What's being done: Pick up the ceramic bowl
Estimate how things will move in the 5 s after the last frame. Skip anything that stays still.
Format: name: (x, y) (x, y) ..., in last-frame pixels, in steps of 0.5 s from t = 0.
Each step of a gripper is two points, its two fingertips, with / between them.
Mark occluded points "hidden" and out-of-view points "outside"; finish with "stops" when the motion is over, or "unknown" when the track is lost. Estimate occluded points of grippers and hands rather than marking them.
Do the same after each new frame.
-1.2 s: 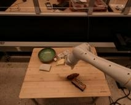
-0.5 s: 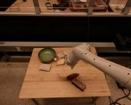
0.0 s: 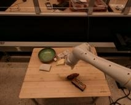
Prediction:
robot's right gripper: (70, 67)/(57, 65) (70, 67)/(57, 65) (70, 67)/(57, 65) (70, 67)/(57, 65) (66, 57)/(54, 58) (66, 49)/(54, 52) (66, 49)/(54, 52) (63, 48)/(52, 49) (60, 46)/(50, 46) (60, 46)/(50, 46) (58, 49)/(51, 49)

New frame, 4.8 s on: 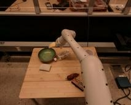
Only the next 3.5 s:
green ceramic bowl: (47, 55) (47, 55) (47, 55) (47, 55) (47, 55) (46, 53) (44, 49) (41, 45)
robot's right gripper: (59, 48)/(49, 47) (58, 50)/(52, 50) (59, 50)/(53, 51) (58, 52)/(52, 53) (57, 54)/(51, 55) (55, 55)/(53, 55) (52, 51)/(51, 50) (49, 43)/(48, 43)

